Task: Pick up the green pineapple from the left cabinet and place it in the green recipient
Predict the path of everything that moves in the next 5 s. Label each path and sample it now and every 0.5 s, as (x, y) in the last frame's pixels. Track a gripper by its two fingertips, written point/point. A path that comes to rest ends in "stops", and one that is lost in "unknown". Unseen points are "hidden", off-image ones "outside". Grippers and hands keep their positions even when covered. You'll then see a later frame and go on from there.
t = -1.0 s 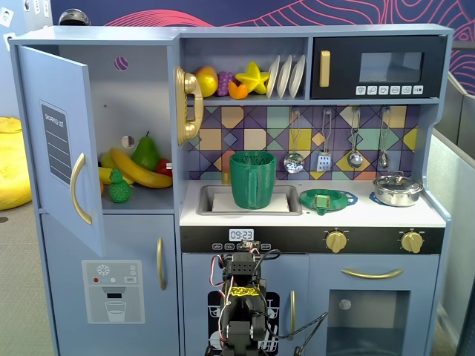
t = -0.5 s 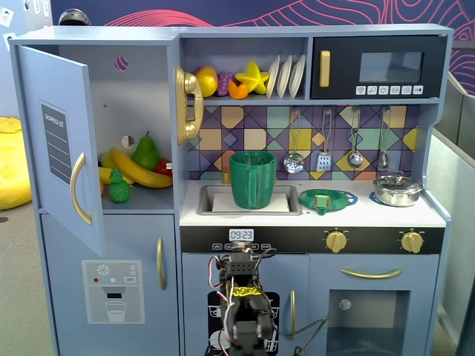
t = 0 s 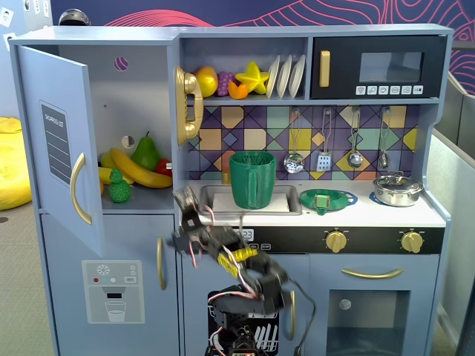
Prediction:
green toy pineapple: (119, 187) (119, 187) (119, 187) (119, 187) (119, 187) (119, 187) (119, 187) (120, 185) (129, 176) (157, 153) (201, 140)
black robot gripper: (165, 242)/(168, 240) (141, 211)/(144, 209) (124, 193)/(131, 190) (117, 195)/(133, 190) (111, 198)/(135, 190) (107, 196)/(134, 189) (107, 196)/(132, 187) (103, 194)/(128, 187) (115, 185)/(135, 180) (144, 161)/(163, 158) (188, 146)/(207, 145)

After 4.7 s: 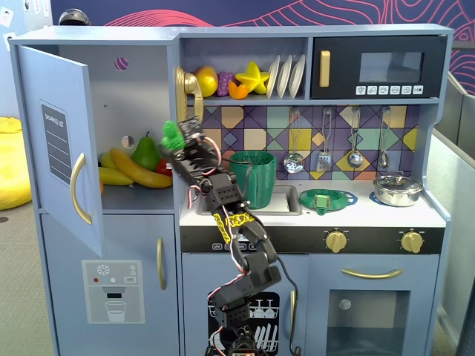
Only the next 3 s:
green toy pineapple: (174, 140) (218, 140) (245, 140) hidden hidden hidden hidden
black robot gripper: (160, 147)/(180, 145) (207, 145)/(225, 145) (237, 145)/(254, 146) (237, 146)/(257, 148) (234, 166)/(256, 167) (237, 216)/(251, 217) (240, 266)/(246, 266)

